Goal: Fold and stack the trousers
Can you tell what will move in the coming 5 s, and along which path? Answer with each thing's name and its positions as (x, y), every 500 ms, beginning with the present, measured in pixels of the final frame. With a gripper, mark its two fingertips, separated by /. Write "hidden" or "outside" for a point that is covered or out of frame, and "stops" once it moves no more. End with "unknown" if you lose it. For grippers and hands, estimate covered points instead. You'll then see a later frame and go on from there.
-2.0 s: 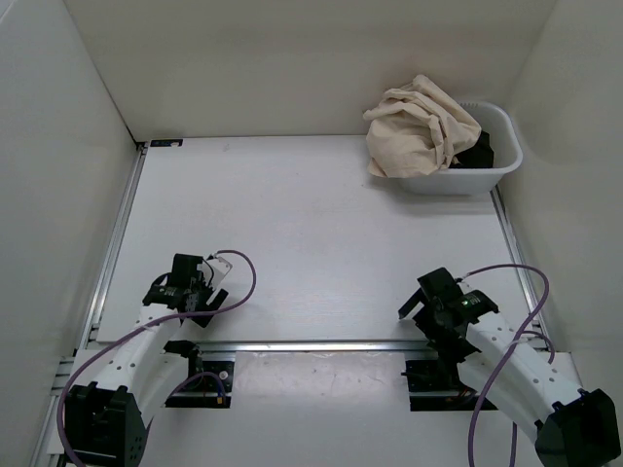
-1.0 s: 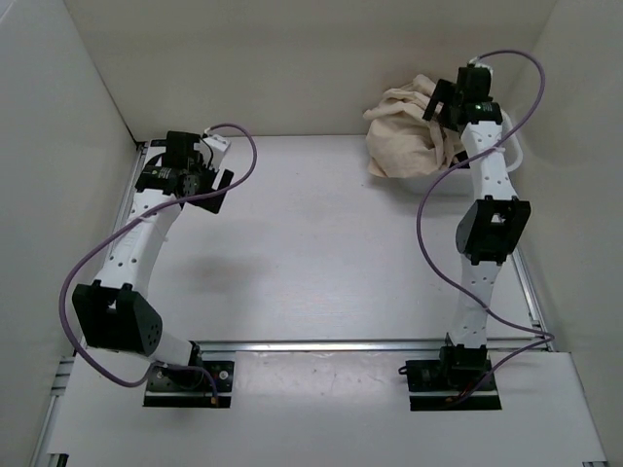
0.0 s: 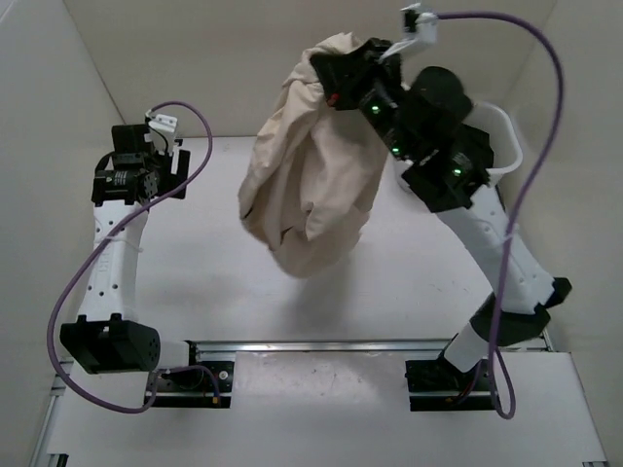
beige trousers: (312, 166) (265, 229) (278, 238) (278, 240) (290, 218) (314, 218) (321, 223) (334, 227) (353, 231) (359, 232) (352, 227)
robot's left gripper: (141, 179)/(178, 185) (151, 185)/(185, 197) (210, 274)/(231, 290) (238, 302)/(239, 302) (294, 182)/(294, 182) (328, 182)/(328, 182) (329, 176)/(336, 188) (279, 164)/(299, 184) (257, 194)/(273, 204) (285, 223)/(301, 232) (300, 247)/(300, 247)
robot's right gripper: (311, 57)/(311, 57) (322, 157)/(350, 169) (355, 205)/(383, 218) (341, 207)/(368, 219) (357, 199)/(388, 207) (327, 230)/(360, 224) (363, 213)/(364, 213) (423, 194)/(453, 209) (411, 256)/(437, 278) (402, 274)/(419, 299) (408, 268)/(408, 268)

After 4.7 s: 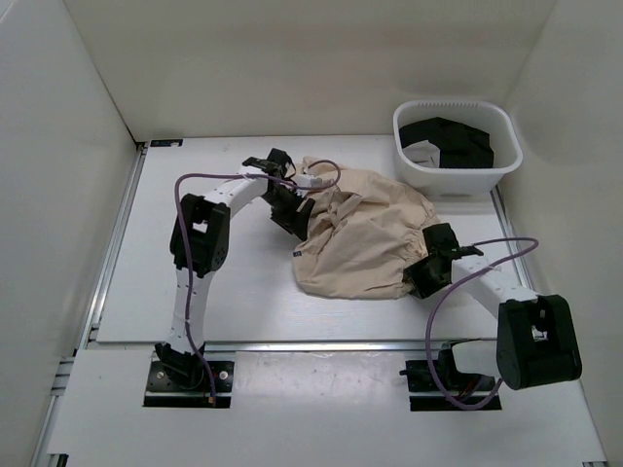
beige trousers: (360, 233) (346, 223) (311, 218) (340, 230) (367, 245) (372, 250) (373, 250) (366, 248) (347, 247) (341, 260) (325, 251)
robot's left gripper: (295, 234)/(306, 239) (288, 231)/(288, 231) (201, 175)/(201, 175) (259, 203)/(276, 222) (295, 240)/(311, 253) (309, 240)/(326, 260) (280, 225)/(291, 244) (262, 238)/(263, 239) (150, 204)/(151, 204) (126, 279)/(126, 279) (107, 264)/(107, 264)
robot's right gripper: (406, 280)/(412, 291) (406, 243)/(406, 243) (398, 210)/(398, 210) (464, 215)/(464, 215) (467, 259)/(467, 259) (465, 268)/(465, 268) (464, 272)/(464, 272) (466, 267)/(466, 267) (510, 216)/(510, 216) (489, 282)/(489, 282) (472, 267)/(472, 267)

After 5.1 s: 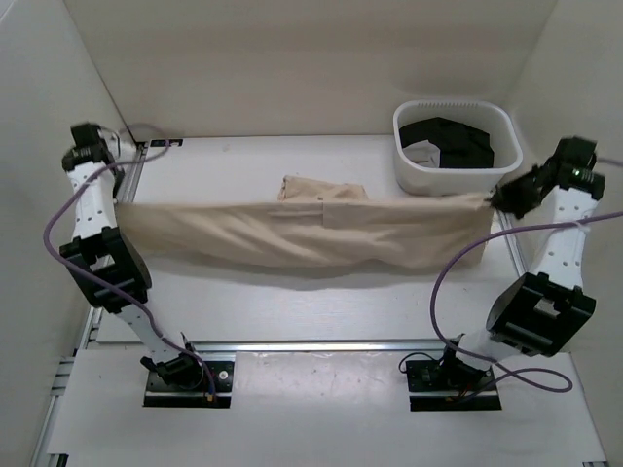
beige trousers: (312, 230) (314, 214) (318, 266) (319, 278) (319, 278) (319, 278) (310, 276) (307, 273) (304, 267) stops
robot's left gripper: (98, 206)/(98, 206) (100, 238)/(100, 238) (109, 314)/(110, 315) (75, 263)/(100, 270) (275, 200)/(288, 219) (276, 215)/(276, 216) (200, 197)/(200, 197) (175, 184)/(175, 184) (163, 158)/(186, 171) (140, 175)/(169, 181) (186, 207)/(201, 208)
robot's right gripper: (489, 204)/(489, 204) (475, 262)/(475, 262) (467, 320)/(467, 320) (495, 278)/(514, 311) (477, 227)/(497, 253) (451, 231)/(474, 252) (461, 255)/(462, 256) (471, 238)/(471, 238) (465, 225)/(465, 225) (456, 222)/(456, 222) (454, 225)/(454, 225)

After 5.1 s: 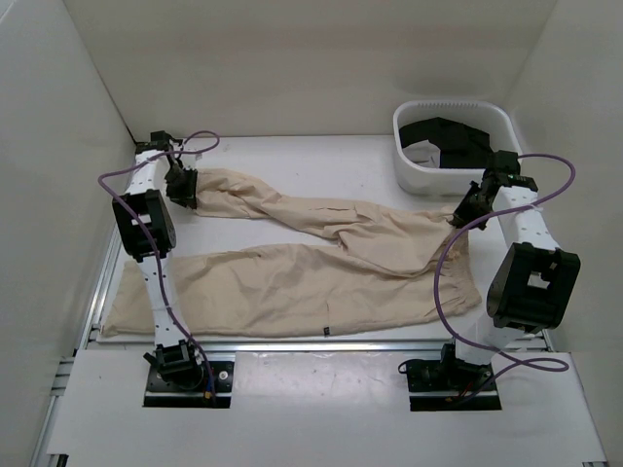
beige trousers: (304, 267) (290, 268) (287, 264) (284, 266) (284, 267) (284, 267) (285, 258) (288, 273) (291, 277) stops
robot's left gripper: (192, 209)/(196, 209) (143, 216)/(143, 216) (122, 210)/(123, 210) (107, 217)/(137, 223) (161, 202)/(186, 206) (150, 205)/(176, 207) (159, 184)/(161, 184) (100, 228)/(102, 228) (126, 303)/(128, 304) (120, 299)/(122, 299) (112, 290)/(114, 290)
robot's right gripper: (454, 225)/(454, 225) (466, 216)/(466, 216) (469, 211)/(469, 211) (456, 234)/(456, 234) (452, 241)/(452, 241) (453, 232)/(453, 232) (457, 211)/(457, 211) (458, 239)/(459, 240) (441, 266)/(459, 289) (448, 247)/(456, 266) (447, 265)/(447, 265)

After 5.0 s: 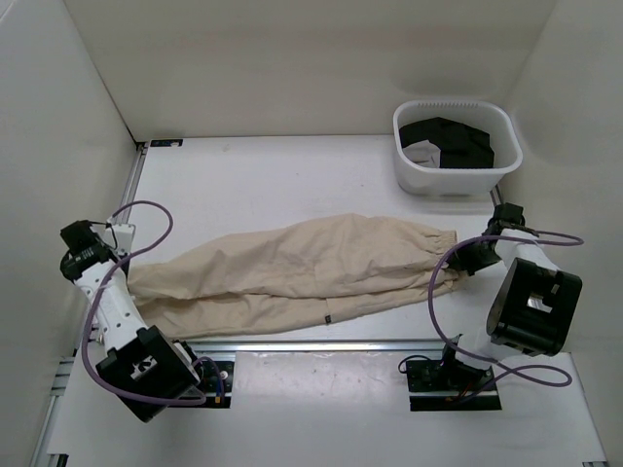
beige trousers: (291, 277) (289, 263) (293, 282) (294, 288) stops
robot's left gripper: (113, 291)/(115, 291) (86, 238)/(88, 238) (126, 337)/(128, 338) (99, 312)/(101, 313) (93, 336)/(120, 345) (90, 300)/(113, 304) (90, 307)/(110, 310) (102, 306)/(120, 307) (120, 345)/(126, 346) (88, 297)/(120, 304) (112, 305)/(125, 305)
robot's right gripper: (447, 264)/(447, 264) (471, 198)/(471, 198) (456, 301)/(456, 301) (468, 281)/(468, 281) (474, 284)/(479, 308) (505, 247)/(520, 270) (462, 248)/(480, 266) (441, 251)/(460, 266) (442, 252)/(460, 267) (441, 255)/(460, 270) (440, 262)/(459, 277)

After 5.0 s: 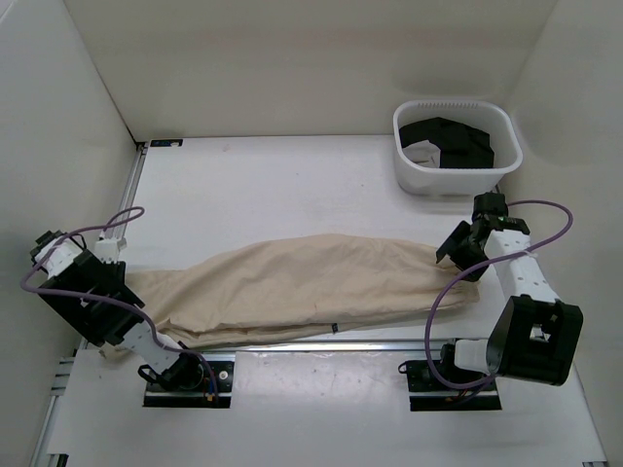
beige trousers: (294, 289) (292, 289) (288, 289) (289, 289) (290, 288) (301, 277) (318, 242) (292, 241) stops
robot's left gripper: (112, 305)/(125, 305) (114, 305)/(115, 305) (102, 274)/(107, 274) (94, 271)/(116, 272) (142, 305)/(161, 309) (156, 297)/(174, 303) (198, 249)/(215, 257) (197, 250)/(215, 258) (197, 250)/(215, 258) (184, 229)/(203, 239) (191, 177)/(208, 197)
robot's right gripper: (440, 262)/(459, 277) (440, 264)/(459, 279) (442, 272)/(461, 286) (455, 248)/(481, 269) (436, 284)/(457, 306) (450, 286)/(450, 286) (498, 207)/(498, 208) (331, 213)/(331, 213) (313, 242)/(321, 238) (314, 225)/(336, 220) (359, 252)/(359, 252)

